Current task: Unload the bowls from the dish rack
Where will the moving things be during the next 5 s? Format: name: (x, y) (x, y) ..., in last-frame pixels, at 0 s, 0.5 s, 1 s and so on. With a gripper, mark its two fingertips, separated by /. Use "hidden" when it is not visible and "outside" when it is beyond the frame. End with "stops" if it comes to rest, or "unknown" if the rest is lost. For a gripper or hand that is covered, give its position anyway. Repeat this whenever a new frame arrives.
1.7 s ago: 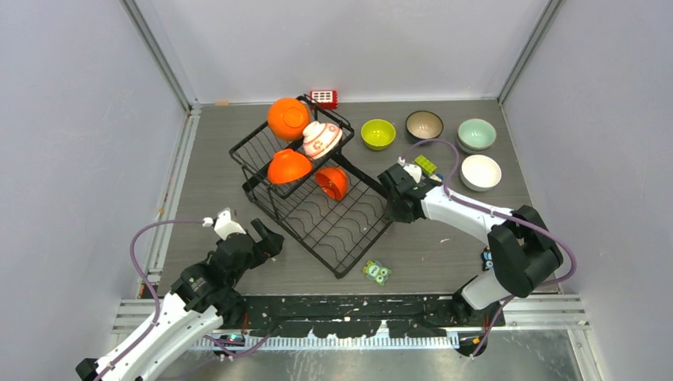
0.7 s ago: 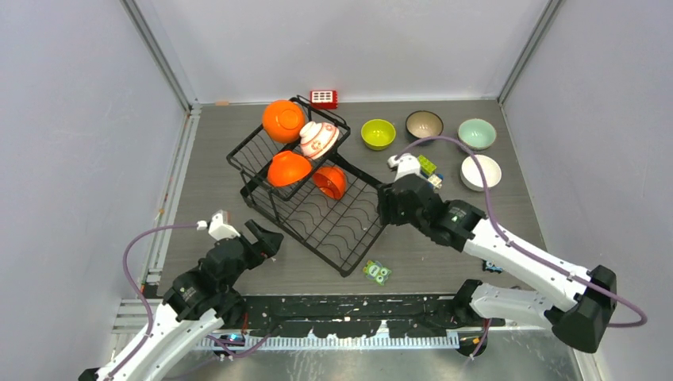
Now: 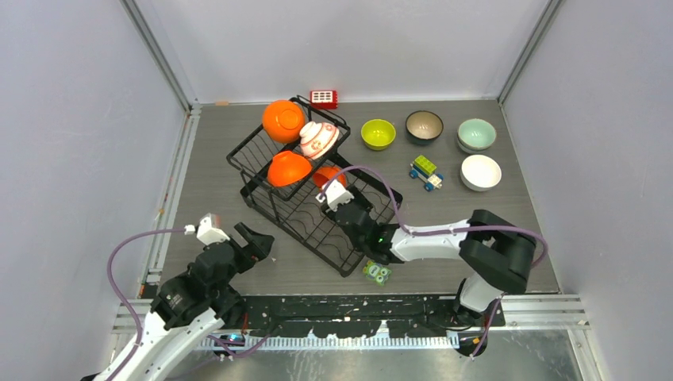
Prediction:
small orange bowl: (329, 182) (329, 181) (329, 180) (330, 179) (330, 178) (333, 179) (337, 177) (340, 179) (344, 185) (351, 203) (359, 230)
robot's right gripper: (339, 202)/(354, 191) (333, 194)/(347, 184) (340, 185)/(348, 180) (341, 182)/(343, 181) (342, 181)/(343, 180) (345, 182)/(346, 181) (349, 180)/(350, 180) (355, 176)/(356, 176) (360, 186)/(361, 186) (374, 195)/(375, 195) (385, 225)/(386, 225)

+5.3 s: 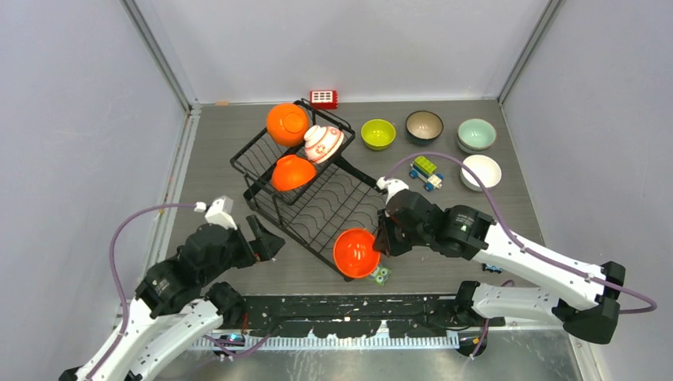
small orange bowl: (356, 253) (348, 253) (339, 253) (334, 255) (332, 264) (327, 261) (323, 257) (311, 252) (284, 253) (268, 244) (261, 230)
robot's left gripper: (257, 248)/(283, 240) (258, 252)/(287, 246) (268, 255)/(299, 254) (292, 254)/(327, 261) (301, 253)/(317, 255) (300, 257)/(310, 258) (301, 257)/(302, 257) (303, 245)/(305, 245) (269, 252)/(271, 252) (250, 241)/(252, 241) (243, 229)/(245, 229)
robot's right gripper: (376, 247)/(377, 246) (359, 255)/(360, 254) (350, 249)/(351, 249) (356, 251)/(357, 250) (353, 257)/(354, 257) (349, 254)/(349, 254) (336, 257)/(353, 251) (351, 230)/(370, 233) (390, 219)/(415, 230) (396, 217)/(419, 229) (399, 212)/(407, 217)

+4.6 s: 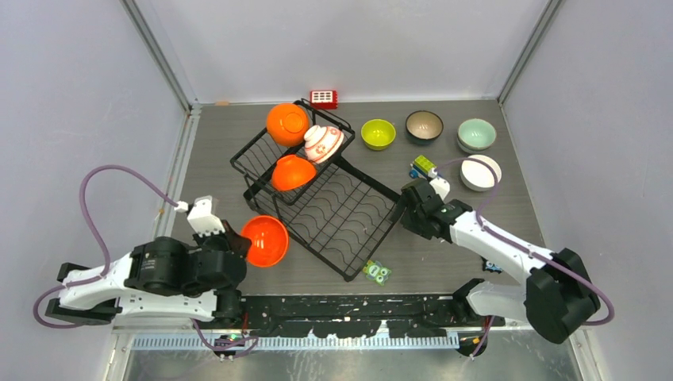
small orange bowl: (264, 241) (259, 226) (261, 205) (264, 157) (234, 135) (210, 156) (217, 179) (218, 187) stops
white and orange patterned bowl: (324, 143) (333, 144) (339, 145) stops
black wire dish rack: (318, 189) (327, 191) (332, 192) stops
bright red-orange bowl: (293, 173) (304, 175) (310, 176) stops
robot's left gripper: (247, 241)/(249, 240) (242, 226)/(244, 225) (239, 203)/(241, 203) (248, 145)/(250, 145) (200, 127)/(202, 125) (211, 189)/(211, 188) (211, 199)/(212, 198) (207, 205)/(208, 203) (204, 211)/(212, 198) (189, 191)/(206, 163) (205, 159)/(231, 141)
robot's right gripper: (394, 218)/(416, 229) (403, 210)/(410, 215) (411, 210)/(431, 225) (409, 204)/(431, 220) (412, 202)/(435, 216) (415, 209)/(438, 221) (414, 211)/(436, 223) (413, 211)/(436, 223) (414, 211)/(436, 223) (409, 206)/(431, 218) (371, 188)/(388, 192)

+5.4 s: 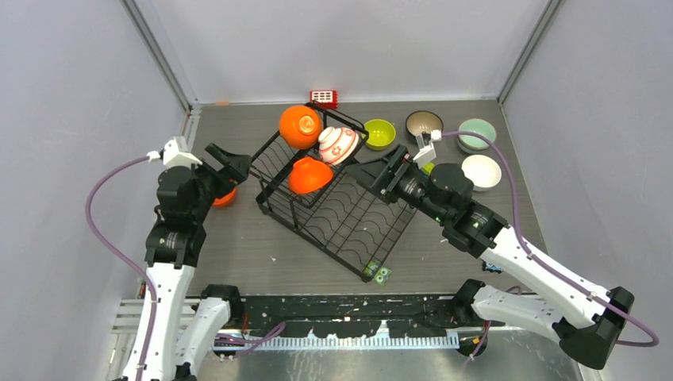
robot's left gripper: (226, 172)/(248, 156) (226, 178)/(248, 163) (221, 180)/(246, 166) (218, 181)/(244, 168) (219, 182)/(245, 169) (223, 187)/(248, 173) stops
robot's right gripper: (347, 168)/(358, 178) (357, 135)/(370, 148) (346, 135)/(359, 148) (344, 132)/(356, 145) (343, 137)/(354, 149) (345, 135)/(351, 145) (343, 135)/(347, 143) (340, 137)/(342, 144) (339, 141)/(340, 143) (336, 138)/(336, 139) (339, 134)/(339, 134)

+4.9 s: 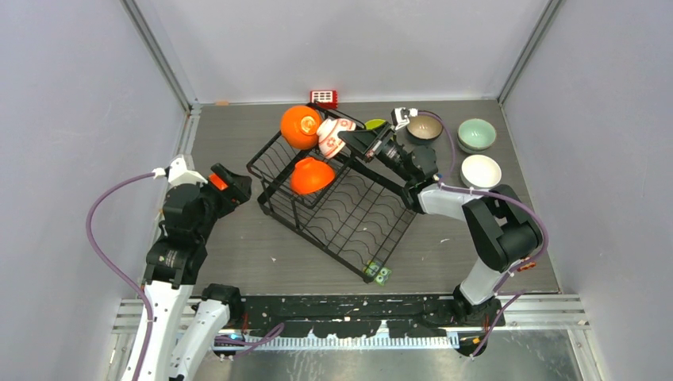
white and orange patterned bowl: (336, 138) (335, 136) (337, 126) (338, 117) (354, 143) (380, 186) (374, 220) (367, 230) (364, 232) (356, 228) (338, 197)
robot's left gripper: (225, 192)/(249, 178) (225, 192)/(249, 178) (225, 192)/(249, 178) (222, 181)/(246, 167) (237, 154)/(259, 142) (281, 148)/(311, 151) (314, 169)/(346, 183) (326, 202)/(353, 227) (338, 216)/(346, 224) (339, 215)/(340, 216) (310, 183)/(311, 184)
robot's right gripper: (338, 134)/(338, 135) (339, 133)/(338, 133) (338, 123)/(338, 123) (341, 116)/(341, 116) (341, 161)/(341, 160) (376, 208)/(377, 207) (377, 247)/(377, 246) (370, 255)/(370, 254) (368, 254)/(368, 253) (368, 270)/(362, 238) (372, 254)/(392, 209)

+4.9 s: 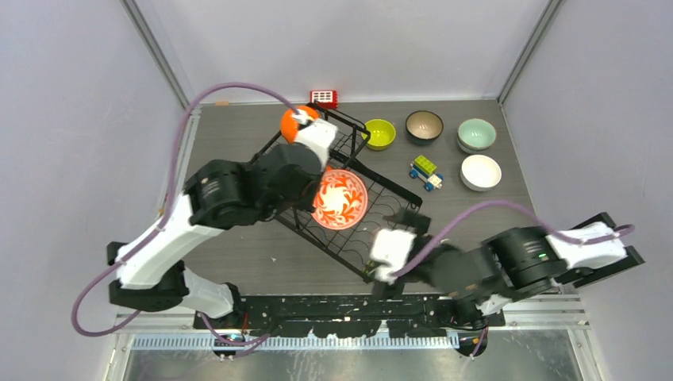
white and orange patterned bowl: (339, 199) (337, 185) (340, 175) (326, 153) (330, 157) (335, 168) (341, 189) (341, 202) (333, 213) (314, 234) (297, 273)
robot's left gripper: (316, 186)/(318, 187) (312, 174)/(314, 175) (315, 165)/(317, 165) (302, 147)/(304, 148) (305, 150)/(307, 151) (293, 147)/(321, 150) (283, 162)/(314, 168) (309, 194)/(325, 201) (311, 209)/(313, 210) (293, 224)/(295, 225) (276, 265)/(278, 266)
robot's right gripper: (367, 263)/(382, 217) (400, 186)/(431, 173) (358, 151)/(396, 144) (345, 152)/(372, 147) (344, 157)/(354, 156) (355, 164)/(356, 163) (361, 182)/(363, 181) (357, 196)/(358, 195) (351, 205)/(353, 204) (335, 214)/(366, 197) (370, 221)/(400, 205)

